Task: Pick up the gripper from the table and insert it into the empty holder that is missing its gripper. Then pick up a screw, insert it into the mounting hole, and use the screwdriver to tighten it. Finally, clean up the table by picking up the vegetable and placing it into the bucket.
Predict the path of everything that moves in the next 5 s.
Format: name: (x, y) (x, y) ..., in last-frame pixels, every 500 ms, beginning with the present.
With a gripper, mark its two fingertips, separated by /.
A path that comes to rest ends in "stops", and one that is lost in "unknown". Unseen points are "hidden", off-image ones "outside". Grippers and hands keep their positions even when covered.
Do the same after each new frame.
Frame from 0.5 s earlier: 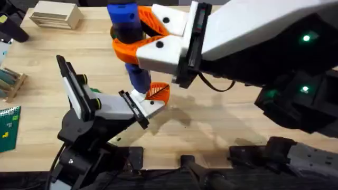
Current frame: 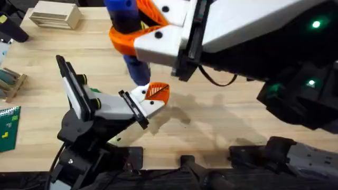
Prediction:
blue electric screwdriver: (129, 36) (156, 40) (183, 45) (210, 49) (227, 52) stops
green toy vegetable: (102, 96) (102, 96) (102, 96) (102, 96) (102, 96) hidden hidden hidden (102, 96) (104, 96) (111, 66)
left gripper: (168, 84)/(170, 87) (167, 84)/(170, 88) (166, 83)/(171, 89) (165, 82)/(172, 89) (153, 79)/(166, 87) (123, 73)/(150, 79) (104, 70)/(130, 80) (102, 72)/(101, 92) (103, 77)/(83, 103) (112, 88)/(101, 105) (115, 65)/(109, 72)
right gripper: (110, 32)/(121, 5) (137, 37)/(147, 16) (164, 41)/(173, 27) (191, 46)/(198, 37) (207, 47)/(215, 41) (205, 42)/(219, 35) (204, 39)/(222, 32) (205, 40)/(222, 33) (205, 41)/(223, 33) stops

